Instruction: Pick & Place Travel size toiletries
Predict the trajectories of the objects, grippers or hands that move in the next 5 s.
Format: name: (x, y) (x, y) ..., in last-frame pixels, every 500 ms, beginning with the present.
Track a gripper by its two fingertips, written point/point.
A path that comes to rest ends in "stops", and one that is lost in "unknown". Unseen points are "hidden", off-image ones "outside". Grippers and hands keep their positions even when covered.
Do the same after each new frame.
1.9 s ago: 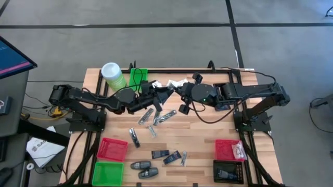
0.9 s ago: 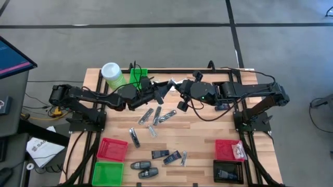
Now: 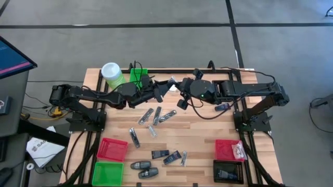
silver nail clipper: (173, 81) (173, 81) (174, 81) (173, 82) (172, 87) (170, 92) (153, 106) (135, 128) (122, 140) hidden hidden
robot's left gripper: (171, 80)/(173, 82) (176, 81)/(178, 83) (177, 82)/(178, 83) (177, 82)/(177, 82) (179, 86)/(179, 86) (170, 92)/(170, 92) (153, 107)/(153, 107) (136, 131)/(136, 131) (117, 140)/(118, 140) (112, 143)/(112, 144) (113, 145)/(113, 145)
robot's right gripper: (176, 85)/(177, 83) (177, 85)/(178, 83) (177, 85)/(178, 83) (177, 85)/(178, 83) (175, 94)/(178, 86) (180, 96)/(184, 86) (184, 95)/(188, 85) (182, 95)/(187, 86) (181, 94)/(187, 87) stops

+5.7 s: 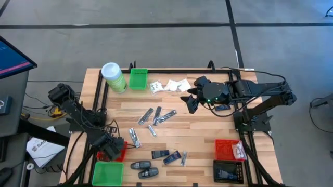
robot's left gripper: (111, 146)/(111, 147) (110, 147)/(109, 150) (121, 139)/(121, 141) (135, 133)/(135, 134) (145, 123)/(145, 124) (150, 117)/(150, 118) (157, 130)/(157, 132) (155, 139)/(155, 139) (145, 156)/(145, 156) (139, 170)/(139, 170) (142, 167)/(142, 167)
robot's right gripper: (181, 98)/(187, 92) (181, 98)/(187, 92) (181, 102)/(186, 95) (181, 106)/(186, 99) (177, 112)/(180, 104) (173, 109)/(174, 104) (179, 114)/(180, 112) (177, 121)/(177, 121) (174, 147)/(174, 147) (168, 153)/(168, 153) (167, 152)/(167, 152)

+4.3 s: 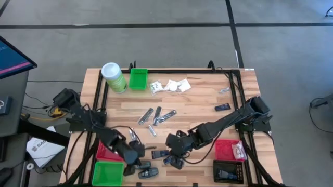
gray roll-on deodorant: (140, 165) (140, 165) hidden (145, 157) (146, 157) (148, 157) (149, 156) (150, 156) stops
robot's left gripper: (140, 166)/(140, 166) (140, 170)/(140, 170) (147, 160)/(147, 160) (145, 156)/(145, 156) (142, 158)/(142, 158) (145, 150)/(145, 150) (150, 157)/(150, 157) (150, 160)/(150, 160) (147, 166)/(147, 166) (144, 159)/(144, 159) (145, 155)/(145, 155)
robot's right gripper: (169, 154)/(169, 154) (167, 153)/(167, 153) (167, 150)/(167, 150) (170, 147)/(170, 147) (169, 143)/(169, 143) (169, 143)/(169, 143) (170, 143)/(170, 143) (167, 141)/(167, 141) stops

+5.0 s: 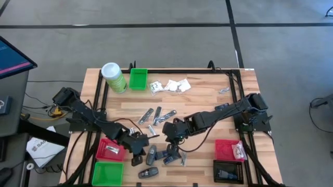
gray roll-on deodorant: (151, 155) (151, 155) (151, 155) hidden (147, 141) stops
robot's left gripper: (145, 155)/(145, 155) (147, 153)/(147, 153) (153, 166)/(153, 166) (148, 159)/(148, 159) (146, 138)/(146, 139) (147, 130)/(145, 139) (148, 132)/(143, 140) (148, 135)/(142, 143) stops
robot's right gripper: (166, 141)/(166, 141) (165, 142)/(165, 142) (167, 145)/(167, 145) (168, 144)/(168, 144) (169, 146)/(169, 146) (172, 149)/(172, 149) stops

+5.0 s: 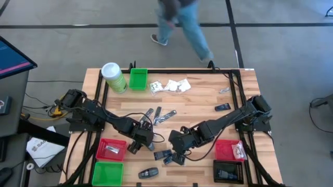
gray roll-on deodorant: (148, 142) (148, 142) (148, 142) (148, 142) (148, 142) (148, 142) (147, 141) (143, 140) (139, 138) (126, 143) (110, 160)
robot's left gripper: (148, 137)/(143, 146) (147, 139)/(141, 147) (147, 139)/(142, 148) (147, 139)/(142, 148) (147, 140)/(142, 148) (147, 140)/(142, 149) (147, 140)/(142, 149) (146, 141)/(143, 149) (143, 137)/(142, 143) (120, 144)/(119, 151) (110, 161)/(110, 169)
robot's right gripper: (173, 149)/(173, 149) (173, 149)/(173, 149) (173, 149)/(173, 149) (173, 149)/(173, 149) (173, 149)/(173, 149) (172, 148)/(172, 148) (172, 148)/(172, 148) (171, 148)/(171, 148) (171, 149)/(171, 149) (170, 146)/(170, 146) (168, 141)/(168, 141)

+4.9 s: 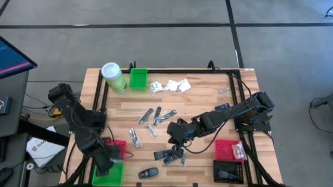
gray roll-on deodorant: (110, 158) (109, 170) (109, 168) stops
robot's left gripper: (110, 158)/(109, 166) (107, 168)/(107, 176) (106, 166)/(106, 174) (105, 164)/(105, 177) (105, 164)/(106, 175) (114, 162)/(115, 167) (136, 151)/(136, 152) (150, 136)/(150, 137) (153, 136)/(153, 136) (164, 142)/(164, 142) (172, 120)/(172, 120)
robot's right gripper: (168, 141)/(168, 141) (167, 141)/(167, 141) (166, 141)/(166, 141) (165, 140)/(165, 140) (164, 141)/(164, 141) (164, 141)/(164, 141) (166, 143)/(166, 143) (166, 141)/(166, 141) (169, 146)/(169, 146) (171, 149)/(171, 149) (178, 128)/(178, 128)

